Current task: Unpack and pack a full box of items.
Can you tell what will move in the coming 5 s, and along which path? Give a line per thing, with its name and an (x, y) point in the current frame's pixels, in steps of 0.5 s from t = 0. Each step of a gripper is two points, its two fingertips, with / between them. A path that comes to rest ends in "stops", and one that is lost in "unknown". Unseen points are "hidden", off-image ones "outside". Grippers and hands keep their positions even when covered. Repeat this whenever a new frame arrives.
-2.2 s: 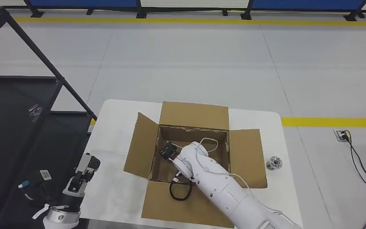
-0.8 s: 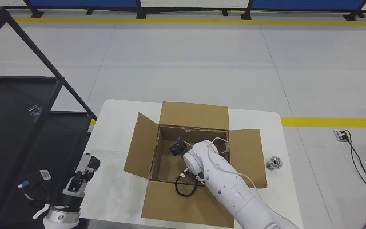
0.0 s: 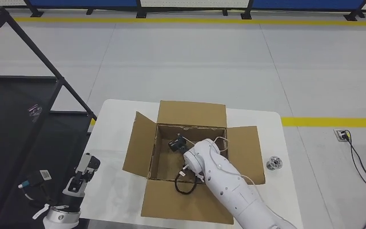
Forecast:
metal rod: hidden (188, 151) (233, 156) (236, 162) (240, 168) (245, 173) (255, 177) (262, 182) stops
robot's right gripper: (188, 165)/(190, 163) (187, 155)/(189, 153) (228, 155)/(232, 154) (250, 166)/(254, 166) (242, 170)/(245, 170) (243, 172)/(246, 172) (254, 175)/(257, 175) (259, 180)/(262, 180) (259, 180)/(262, 181) (255, 180)/(265, 181) (259, 179)/(266, 180)

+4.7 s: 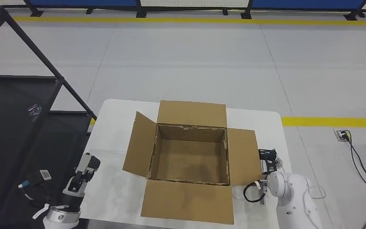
cardboard box: (189, 156) (189, 156) (189, 156) (189, 156) (189, 156) (188, 156) (185, 155) stops
robot's right gripper: (256, 178)/(265, 179) (257, 179)/(269, 180) (260, 177)/(279, 182) (263, 167)/(294, 182) (253, 163)/(283, 173) (235, 160)/(265, 166) (227, 161)/(256, 164) (224, 159)/(254, 161) (238, 160)/(270, 166) (247, 166)/(278, 174) (252, 176)/(277, 183)

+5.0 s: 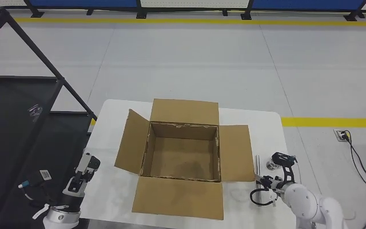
metal rod: (259, 180) (259, 180) (259, 180) (259, 180) (259, 180) (259, 180) (260, 179) (281, 164) (230, 149) (187, 144) hidden
robot's right gripper: (252, 176)/(277, 183) (248, 174)/(278, 183) (245, 176)/(274, 182) (252, 179)/(267, 182) (253, 178)/(264, 180) (252, 179)/(264, 182) (258, 178)/(259, 178) (278, 165)/(279, 165) (226, 151)/(227, 150) (178, 143)/(179, 142) (182, 150)/(183, 150)

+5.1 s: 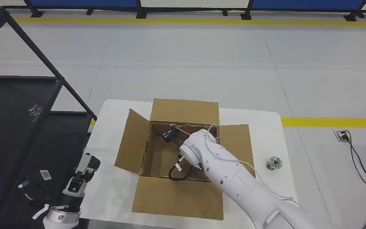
round metal flange: (274, 163) (274, 163) (274, 163) (274, 163) (274, 163) (274, 163) (274, 163) (269, 156) (260, 143) (200, 138) hidden
robot's right gripper: (184, 152)/(184, 152) (186, 158)/(188, 157) (179, 162)/(190, 153) (176, 159)/(188, 149) (232, 146)/(261, 147) (264, 154)/(297, 171) (263, 154)/(293, 170) (269, 159)/(281, 165) (267, 139)/(280, 146) (188, 149)/(203, 145) (170, 154)/(181, 147)

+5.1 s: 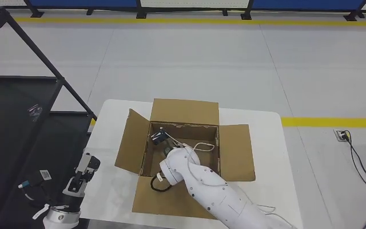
robot's left gripper: (92, 158)/(87, 155) (92, 158)/(87, 155) (92, 158)/(87, 155) (91, 156)/(95, 151) (110, 153)/(121, 152) (129, 153)/(146, 155) (150, 155)/(169, 158) (157, 158)/(178, 158) (155, 160)/(175, 159) stops
robot's right gripper: (169, 156)/(180, 149) (170, 159)/(181, 152) (163, 161)/(185, 147) (158, 154)/(188, 139) (166, 152)/(199, 140) (202, 144)/(231, 141) (250, 155)/(266, 159) (244, 159)/(251, 159) (229, 165)/(229, 155) (194, 155)/(207, 150) (188, 157)/(205, 149)

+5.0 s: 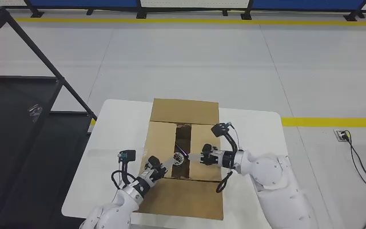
robot's left gripper: (154, 161)/(174, 158) (153, 160)/(174, 158) (136, 154)/(152, 157) (121, 183)/(136, 187) (139, 199)/(151, 218) (141, 187)/(149, 206) (142, 174)/(153, 187) (144, 165)/(162, 172) (149, 161)/(170, 164) (152, 159)/(174, 162) (152, 158)/(174, 160)
robot's right gripper: (188, 157)/(205, 149) (183, 160)/(202, 150) (185, 159)/(203, 147) (190, 149)/(207, 141) (211, 120)/(222, 125) (216, 105)/(227, 117) (218, 100)/(218, 115) (229, 100)/(219, 110) (219, 119)/(212, 124) (212, 137)/(207, 142) (213, 137)/(206, 146)

